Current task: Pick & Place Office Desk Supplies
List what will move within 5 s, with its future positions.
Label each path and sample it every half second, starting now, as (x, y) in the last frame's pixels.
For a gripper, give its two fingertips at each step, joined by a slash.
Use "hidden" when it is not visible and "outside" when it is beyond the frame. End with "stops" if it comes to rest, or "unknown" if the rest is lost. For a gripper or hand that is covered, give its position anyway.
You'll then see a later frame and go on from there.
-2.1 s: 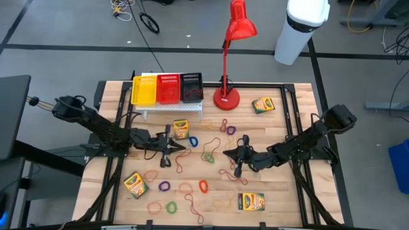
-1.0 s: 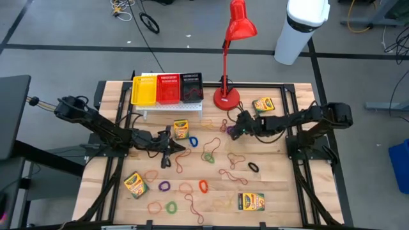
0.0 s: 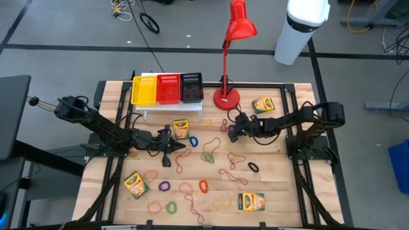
purple hair tie: (231, 130) (229, 129) (217, 136) (214, 139) (214, 139) (211, 140) (208, 141) (206, 143) (206, 144) (206, 139) (194, 128)
robot's left gripper: (186, 146)/(186, 146) (187, 140)/(187, 143) (199, 136)/(201, 145) (204, 136)/(206, 146) (199, 141)/(199, 150) (198, 139)/(199, 147) (198, 134)/(200, 143) (200, 136)/(201, 145) (206, 140)/(206, 146) (205, 139)/(205, 140) (193, 128)/(193, 129)
robot's right gripper: (234, 126)/(234, 126) (230, 122)/(231, 122) (218, 133)/(218, 133) (213, 138)/(214, 136) (216, 137)/(221, 132) (216, 136)/(217, 135) (210, 137)/(210, 136) (207, 141)/(207, 140) (207, 141)/(207, 140) (209, 138)/(212, 133) (210, 138)/(212, 134)

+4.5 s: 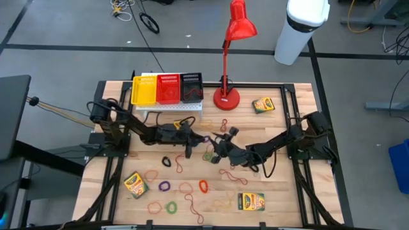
purple hair tie: (206, 139) (194, 128) (171, 107) (151, 89) (145, 81) (144, 79) hidden hidden hidden hidden (150, 91)
robot's left gripper: (205, 139)/(205, 140) (193, 128)/(193, 129) (169, 108)/(169, 108) (141, 84)/(142, 84) (146, 81)/(147, 82) (144, 80)/(145, 80) (143, 86)/(144, 86) (143, 85)/(145, 86) (142, 83)/(146, 85) (139, 79)/(147, 83) (160, 93)/(161, 95)
robot's right gripper: (209, 138)/(212, 133) (210, 138)/(212, 134) (208, 140)/(208, 139) stops

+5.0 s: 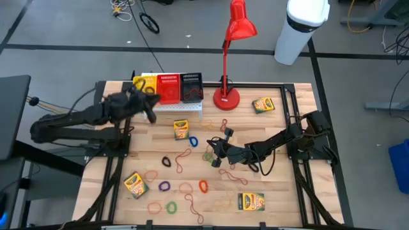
red rubber band: (182, 160) (182, 160) (182, 160) (182, 160) (182, 160) (182, 160) (182, 160) (182, 160) (182, 160) (181, 155) (179, 140)
robot's left gripper: (161, 95)/(163, 97) (174, 123)/(174, 124) (180, 140)/(180, 141) (186, 147)/(186, 149) (189, 149)/(190, 154) (179, 149)/(181, 154) (178, 152)/(179, 157) (178, 158)/(178, 159) (179, 156)/(179, 157) (180, 148)/(180, 148) (176, 139)/(176, 139)
robot's right gripper: (207, 141)/(207, 140) (206, 139)/(206, 139) (206, 145)/(206, 144) (217, 151)/(218, 150) (225, 155)/(225, 155) (223, 152)/(224, 151) stops

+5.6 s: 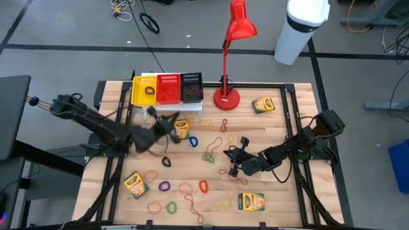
red rubber band: (178, 119) (186, 93) (190, 85) (191, 88) stops
robot's left gripper: (179, 110)/(179, 111) (181, 76)/(181, 77) (187, 68)/(187, 68) (188, 68)/(192, 72) (184, 80)/(187, 84) (195, 107)/(195, 108) (188, 124)/(188, 125) (185, 132)/(185, 133) stops
robot's right gripper: (223, 152)/(224, 151) (223, 152)/(224, 151) (223, 152)/(224, 151) (223, 152)/(224, 151) (224, 152)/(224, 151) (223, 153)/(224, 152) (223, 153)/(224, 152) (223, 153)/(223, 152) (221, 150)/(221, 149) (219, 154)/(219, 153) (243, 164)/(244, 161)

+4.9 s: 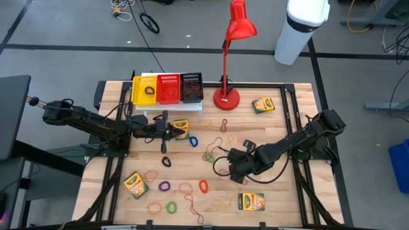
yellow crayon box: (251, 202) (251, 202) (251, 202) (251, 202) (251, 201) (252, 201) (251, 200) (227, 175) (206, 144) (201, 137) (200, 137)
robot's left gripper: (185, 132)/(185, 132) (185, 132)/(185, 132) (185, 132)/(185, 132) (185, 132)/(185, 132) (185, 132)/(185, 132) (185, 132)/(185, 132) (185, 132)/(185, 132) (185, 129)/(185, 130) (189, 136)/(189, 139) (194, 133)/(197, 144) (191, 135)/(195, 146)
robot's right gripper: (235, 162)/(236, 160) (256, 168)/(259, 161) (246, 189)/(248, 179) (249, 207)/(252, 189) (247, 212)/(250, 193) (248, 211)/(250, 192) (250, 207)/(251, 193) (222, 183)/(225, 169) (203, 145)/(210, 133) (197, 143)/(203, 131) (196, 144)/(202, 132)

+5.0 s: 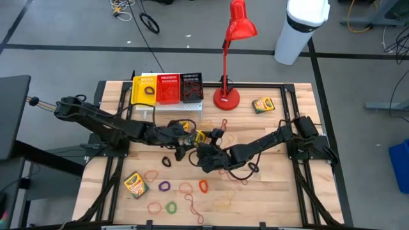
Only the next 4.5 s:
yellow crayon box: (200, 137) (199, 138) (196, 139) (194, 139) (191, 139) (189, 139) hidden hidden (169, 132) (171, 132)
robot's left gripper: (191, 135)/(195, 146) (187, 134)/(191, 146) (192, 134)/(197, 145) (193, 137)/(196, 143) (192, 136)/(193, 140) (187, 138)/(188, 142) (165, 133)/(166, 138) (160, 134)/(160, 139) (163, 134)/(163, 141) (163, 128)/(164, 139)
robot's right gripper: (196, 144)/(202, 132) (196, 145)/(202, 132) (193, 146)/(199, 132) (190, 146)/(196, 132) (190, 145)/(197, 132) (188, 149)/(197, 133) (203, 152)/(208, 141) (205, 153)/(205, 152) stops

